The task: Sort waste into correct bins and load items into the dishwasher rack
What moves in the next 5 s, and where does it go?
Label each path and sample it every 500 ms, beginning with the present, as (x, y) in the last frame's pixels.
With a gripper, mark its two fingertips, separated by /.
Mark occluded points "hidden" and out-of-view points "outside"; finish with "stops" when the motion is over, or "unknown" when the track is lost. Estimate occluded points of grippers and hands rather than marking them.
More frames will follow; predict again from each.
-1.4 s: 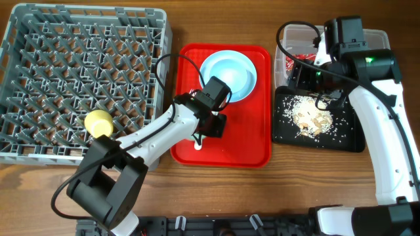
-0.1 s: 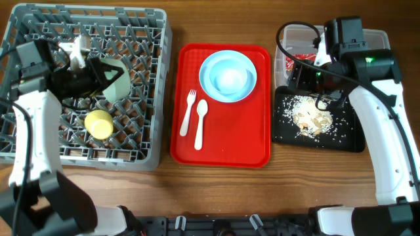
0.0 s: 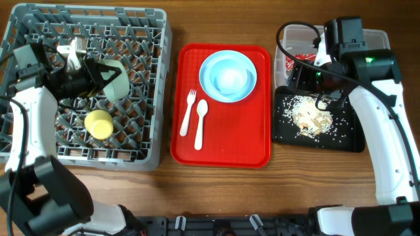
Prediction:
pale green bowl: (114, 80) (113, 74) (111, 69) (107, 72) (100, 81) (98, 91) stops
robot's left gripper: (120, 71)/(120, 71) (117, 59)/(117, 59) (111, 59)/(111, 59) (110, 64)/(110, 64) (100, 79)/(101, 73) (85, 99)/(90, 77) (93, 83)/(114, 67) (184, 53)/(215, 60) (228, 68)/(253, 82) (226, 86)/(240, 93) (230, 88)/(231, 88)
robot's right gripper: (289, 81)/(313, 87) (289, 82)/(313, 88) (289, 83)/(313, 89) (289, 83)/(313, 89) (289, 83)/(313, 89) (289, 83)/(313, 89) (292, 83)/(317, 89) (317, 81)/(350, 96) stops

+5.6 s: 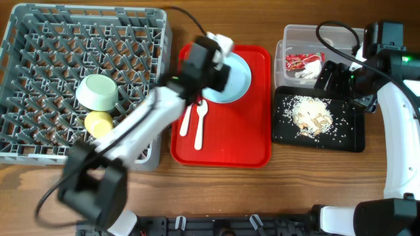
light blue bowl: (209, 70) (147, 49) (133, 53) (132, 42) (132, 50) (126, 55) (120, 60) stops
robot's left gripper: (221, 65)/(222, 65) (152, 39)/(152, 39) (136, 46)/(136, 46) (132, 33)/(132, 33) (128, 39)/(128, 39) (106, 50)/(103, 34) (90, 49)/(87, 31) (134, 68)/(154, 50) (196, 100)/(228, 100) (196, 118)/(225, 116) (198, 121)/(216, 120)

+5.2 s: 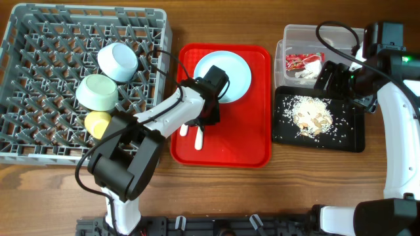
white plastic spoon: (201, 124) (202, 124) (177, 107) (147, 94) hidden hidden hidden hidden hidden hidden hidden
robot's left gripper: (200, 121)/(209, 121) (203, 120)/(204, 120) (188, 100)/(188, 100) (130, 80)/(130, 80) (136, 89)/(147, 87) (173, 88)/(193, 89) (185, 100)/(203, 102) (183, 97)/(202, 100) (186, 96)/(199, 97) (186, 97)/(199, 98) (189, 98)/(195, 99)

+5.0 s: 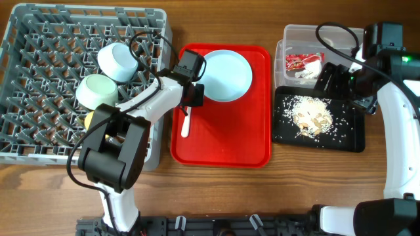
white plastic fork: (188, 113) (189, 113) (189, 113) (188, 113) (188, 113) (188, 113) (188, 113) (188, 114) (186, 115) (175, 109) (150, 108)
robot's left gripper: (189, 98)/(195, 99) (183, 90)/(191, 90) (155, 73)/(165, 72) (186, 99)/(198, 99) (187, 99)/(199, 100) (188, 99)/(199, 100) (189, 98)/(200, 101) (191, 100)/(197, 102) (191, 103)/(195, 104) (172, 81)/(178, 82) (144, 79)/(155, 79)

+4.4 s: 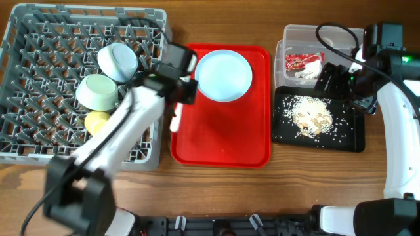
light blue plate: (224, 75) (224, 75) (224, 75) (224, 75) (219, 79) (211, 85) (207, 89) (206, 89) (203, 87) (189, 71) (159, 57)
white plastic fork: (178, 109) (154, 108) (149, 116) stops
robot's left gripper: (179, 86)/(184, 87) (144, 77)/(153, 77) (149, 75)/(167, 76) (218, 68)/(238, 77) (227, 95)/(243, 103) (223, 110)/(229, 114) (224, 109)/(230, 113) (224, 109)/(226, 110) (225, 109)/(225, 109) (212, 77)/(212, 77) (163, 52)/(163, 52)

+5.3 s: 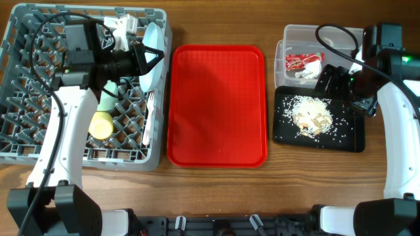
light blue plate: (152, 57) (153, 62) (148, 69) (141, 73) stops
robot's left gripper: (163, 54)/(163, 54) (165, 51)/(165, 51) (149, 59)/(155, 57) (124, 49)/(153, 43) (156, 81)/(188, 81) (149, 109)/(182, 106) (130, 127)/(166, 129) (126, 134)/(162, 136) stops
robot's right gripper: (317, 89)/(351, 104) (317, 89)/(351, 104) (317, 89)/(351, 104) (316, 78)/(350, 92) (291, 68)/(323, 70) (298, 81)/(331, 85) (315, 112)/(355, 115) (315, 114)/(355, 117) (316, 107)/(357, 109) (307, 117)/(347, 113) (302, 116)/(340, 112)

